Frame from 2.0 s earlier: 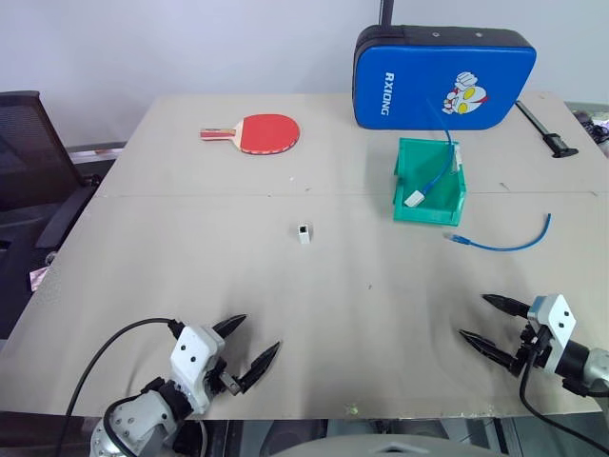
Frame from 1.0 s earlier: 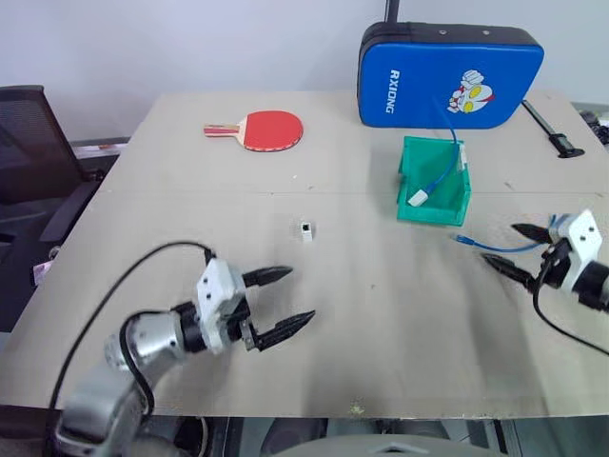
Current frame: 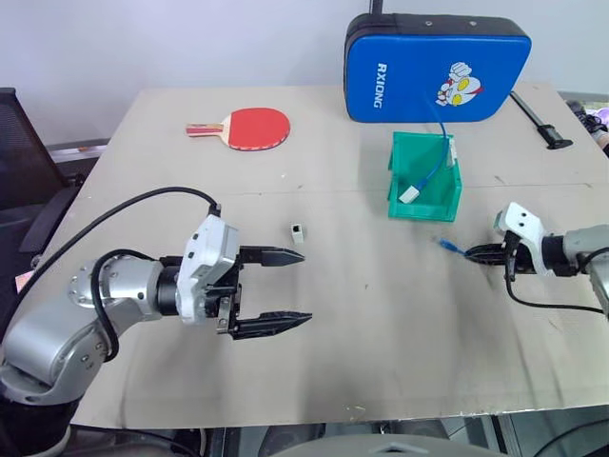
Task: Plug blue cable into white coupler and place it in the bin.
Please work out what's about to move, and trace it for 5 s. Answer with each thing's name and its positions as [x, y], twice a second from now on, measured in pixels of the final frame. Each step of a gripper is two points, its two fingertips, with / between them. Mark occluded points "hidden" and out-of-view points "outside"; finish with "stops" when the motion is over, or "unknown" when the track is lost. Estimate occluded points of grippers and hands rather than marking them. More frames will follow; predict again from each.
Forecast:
blue network cable: [493, 254] [479, 265] [472, 270] [472, 274] [469, 272] [467, 271] [457, 263] [482, 231] [493, 209] stops
left gripper: [305, 258]/[313, 315] [308, 261]/[316, 316] [311, 263]/[320, 317] [333, 268]/[344, 320] [430, 235]/[434, 278] [427, 251]/[434, 281] [430, 262]/[434, 268] [442, 244]/[446, 251] [448, 234]/[451, 242] [441, 219]/[457, 252] [415, 218]/[439, 256]
right gripper: [465, 251]/[463, 255] [462, 257]/[457, 274] [463, 256]/[455, 289] [468, 267]/[456, 313] [483, 282]/[462, 322] [495, 281]/[467, 316] [491, 273]/[462, 294] [462, 228]/[457, 228] [450, 228]/[446, 227] [448, 226]/[444, 225] [449, 222]/[445, 221]

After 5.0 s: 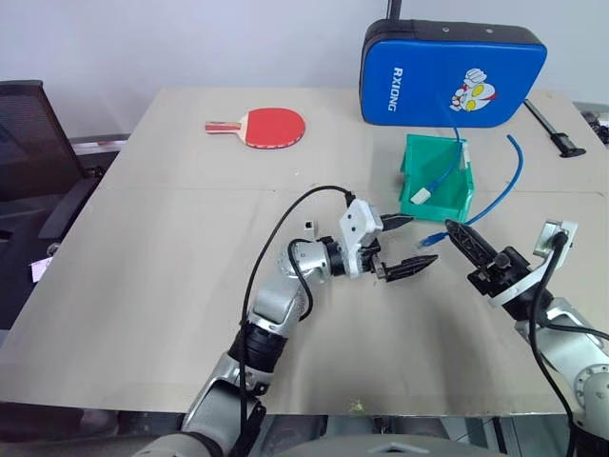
blue network cable: [491, 206] [491, 206] [473, 201] [471, 209] [475, 209] [501, 181] [506, 166] [493, 160] [489, 168] [490, 167] [441, 117]
white coupler: [309, 229] [309, 229] [309, 229] [309, 229] [309, 229] [309, 229] [309, 230] [307, 230] [307, 230] [306, 229] [367, 204]
left gripper: [415, 218]/[439, 256] [428, 233]/[437, 246] [429, 232]/[434, 239] [432, 239]/[435, 244] [436, 242]/[439, 246] [354, 216]/[373, 230] [303, 214]/[330, 226] [296, 222]/[323, 228] [297, 224]/[324, 228] [301, 226]/[315, 226] [363, 198]/[378, 203]
right gripper: [449, 222]/[445, 221] [449, 221]/[445, 220] [448, 222]/[440, 225] [443, 220]/[435, 228] [437, 226]/[432, 229] [461, 194]/[456, 198] [464, 179]/[459, 183] [450, 175]/[445, 179] [448, 183]/[443, 187] [447, 183]/[443, 187] [384, 166]/[378, 173]

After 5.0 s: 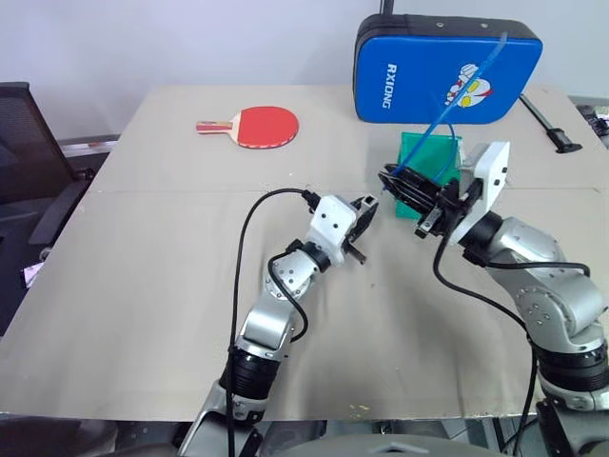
blue network cable: [441, 117] [430, 122] [419, 128] [413, 132] [412, 133] [405, 138] [402, 149] [404, 115] [402, 114] [427, 129] [428, 137]
left gripper: [363, 198]/[378, 203] [363, 198]/[378, 205] [364, 198]/[379, 207] [364, 200]/[377, 209] [362, 200]/[375, 209] [361, 205]/[373, 214] [359, 208]/[371, 218] [358, 188]/[373, 193] [359, 190]/[372, 197] [369, 204]/[383, 215] [369, 194]/[390, 213]
right gripper: [384, 166]/[378, 173] [379, 173]/[373, 181] [374, 180]/[367, 189] [371, 184]/[364, 191] [369, 183]/[363, 190] [367, 190]/[361, 197] [368, 198]/[359, 206] [398, 186]/[364, 208] [383, 185]/[366, 197] [375, 177]/[357, 194] [372, 178]/[364, 185]

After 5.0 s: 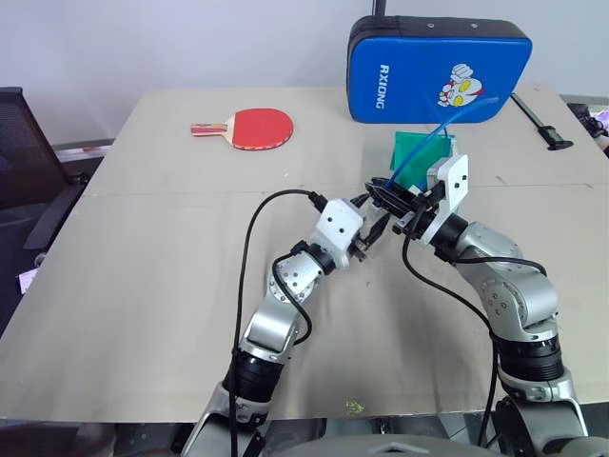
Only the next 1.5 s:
blue network cable: [428, 137] [479, 92] [461, 116] [439, 143]
white coupler: [374, 211] [426, 166] [426, 180] [418, 196]
left gripper: [369, 194]/[390, 213] [292, 183]/[319, 197] [290, 221]/[313, 240] [289, 260]/[308, 283]
right gripper: [372, 178]/[364, 185] [426, 132]/[420, 139] [450, 166]/[434, 182] [473, 206]/[444, 235]

